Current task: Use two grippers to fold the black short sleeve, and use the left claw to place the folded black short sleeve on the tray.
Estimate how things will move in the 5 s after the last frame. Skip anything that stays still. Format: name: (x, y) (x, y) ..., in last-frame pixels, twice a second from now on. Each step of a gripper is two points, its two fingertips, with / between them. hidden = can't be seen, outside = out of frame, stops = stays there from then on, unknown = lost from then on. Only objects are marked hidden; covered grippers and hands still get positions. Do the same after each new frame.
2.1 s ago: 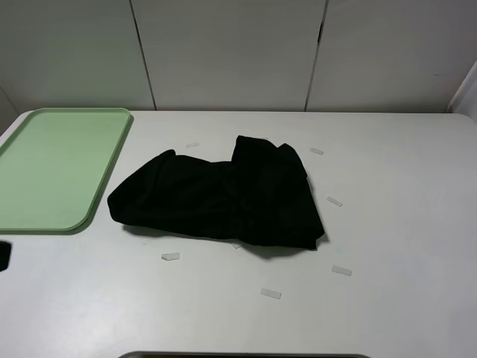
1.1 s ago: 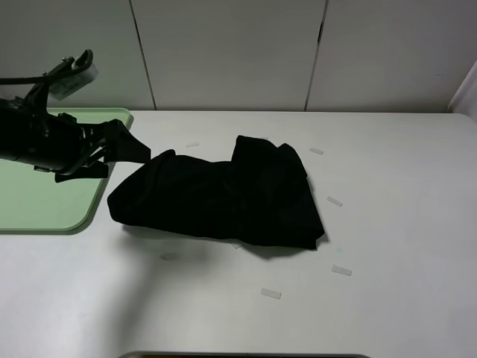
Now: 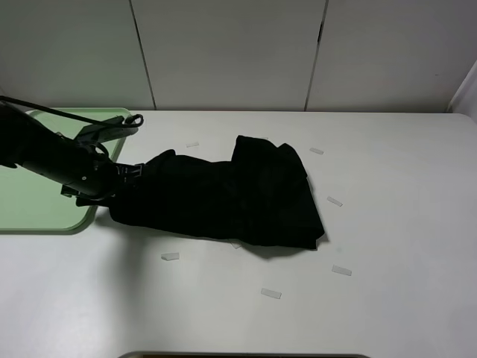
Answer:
black short-sleeve shirt: (227, 198) (227, 198) (233, 200) (198, 216) (195, 215) (216, 210) (241, 205) (265, 201) (269, 199) stops
left gripper: (153, 195)/(119, 204) (177, 192)/(150, 201) (174, 197)/(165, 202) (143, 220)/(138, 225) (153, 205)/(148, 211) (192, 201)/(187, 205) (234, 200)/(228, 203) (276, 199)/(270, 202) (289, 191)/(271, 182) (294, 179)/(262, 157) (272, 139)/(241, 124)

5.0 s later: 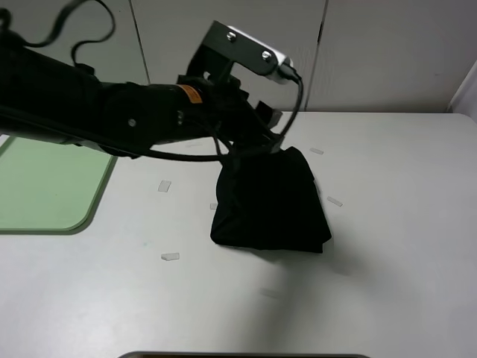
left gripper: (279, 137)/(247, 122) (200, 158)/(179, 141) (232, 165)/(214, 151) (273, 167)/(258, 157) (302, 166)/(291, 157) (308, 163)/(300, 154) (305, 163)/(300, 153) (286, 194)/(281, 186) (277, 197)/(272, 189) (282, 190)/(277, 183) (301, 190)/(295, 183)

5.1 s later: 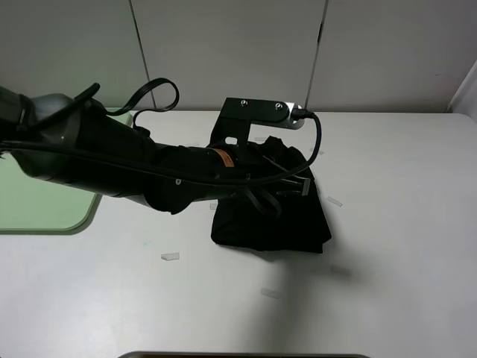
left gripper: (305, 190)/(300, 183) (282, 193)/(276, 186) (247, 177)/(242, 172) (258, 196)/(253, 190) (274, 207)/(269, 201) (286, 202)/(280, 196) (294, 194)/(288, 188) (302, 190)/(296, 184) (310, 192)/(304, 186) (314, 195)/(309, 189) (312, 172)/(307, 165)

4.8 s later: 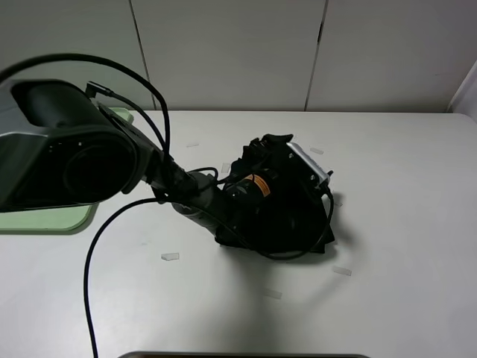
black short-sleeve shirt: (272, 203) (272, 203) (272, 203) (272, 203) (272, 203) (272, 203) (272, 203) (272, 203) (277, 203) (286, 203) (241, 195)
left gripper: (315, 196)/(310, 190) (302, 125)/(296, 117) (249, 156)/(215, 153) (220, 172)/(170, 171) (221, 168)/(171, 164) (216, 170)/(163, 173) (231, 180)/(183, 190) (242, 193)/(199, 206) (251, 204)/(217, 215) (262, 210)/(246, 218) (215, 202)/(205, 207)

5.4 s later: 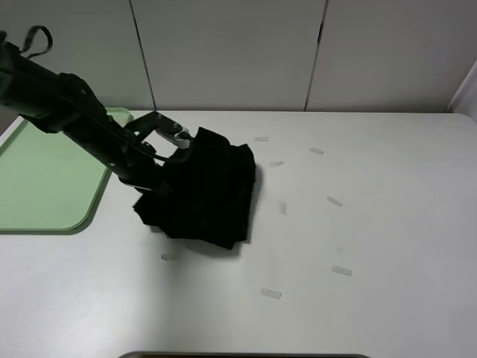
black short-sleeve shirt: (203, 189) (118, 160) (63, 158) (50, 160) (48, 163) stops
left gripper: (174, 195)/(168, 198) (101, 175)/(95, 178) (49, 174)/(43, 177) (35, 174)/(29, 178) (33, 172)/(9, 173) (34, 139)/(1, 142) outside outside outside outside outside

